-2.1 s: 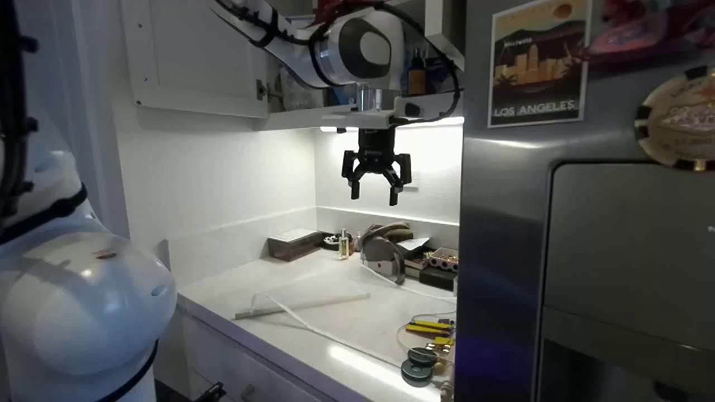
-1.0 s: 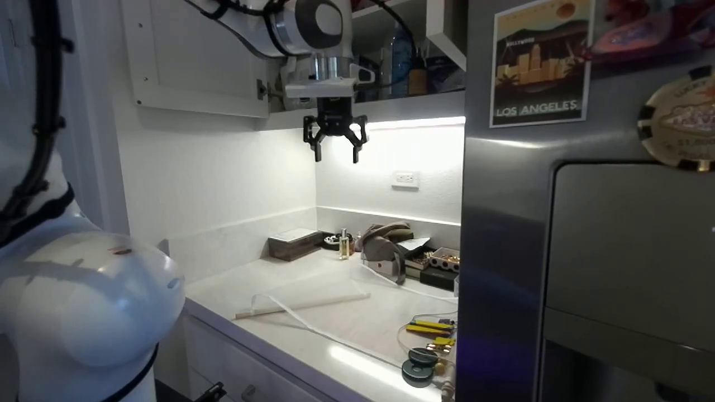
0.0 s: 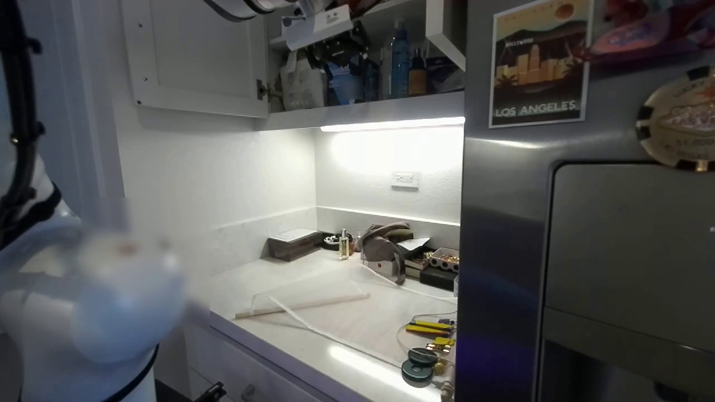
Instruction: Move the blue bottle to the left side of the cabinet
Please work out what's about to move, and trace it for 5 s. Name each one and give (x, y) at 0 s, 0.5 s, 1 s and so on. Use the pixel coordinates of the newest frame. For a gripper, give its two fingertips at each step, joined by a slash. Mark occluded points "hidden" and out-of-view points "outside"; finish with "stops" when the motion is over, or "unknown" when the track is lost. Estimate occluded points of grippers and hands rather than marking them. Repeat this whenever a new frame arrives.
blue bottle: (399, 60) (399, 60) (399, 60) (399, 60) (399, 60) (399, 60) (399, 60) (399, 60) (399, 60) (394, 60) (378, 60)
gripper: (363, 67)/(332, 78) (372, 41)/(342, 57) (389, 42)/(360, 59) (397, 45)/(371, 61) (398, 38)/(373, 55) (405, 41)/(380, 58) (407, 39)/(381, 56) (407, 39)/(386, 54) (406, 42)/(392, 52) (401, 45)/(387, 54) (384, 51)/(370, 57)

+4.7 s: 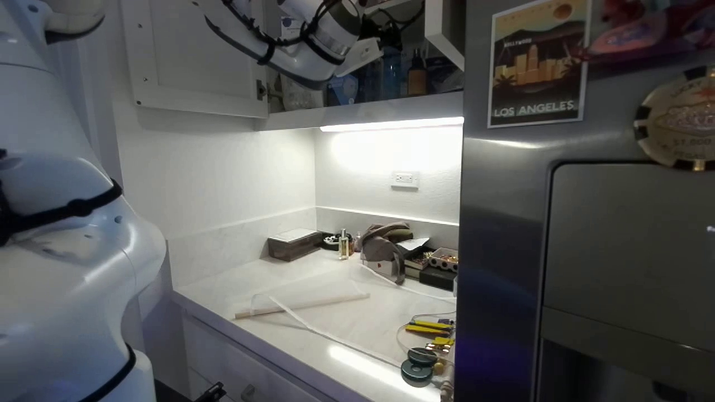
blue bottle: (391, 59) (371, 60) (362, 62) stops
gripper: (398, 47)/(384, 55) (375, 53)/(361, 58) (370, 41)/(355, 46) (375, 35)/(359, 40) (373, 39)/(357, 43) (371, 52)/(354, 55) (370, 59)/(353, 63) (361, 68)/(343, 70) (360, 66)/(342, 67) (347, 57)/(327, 58) (323, 59)/(303, 58)

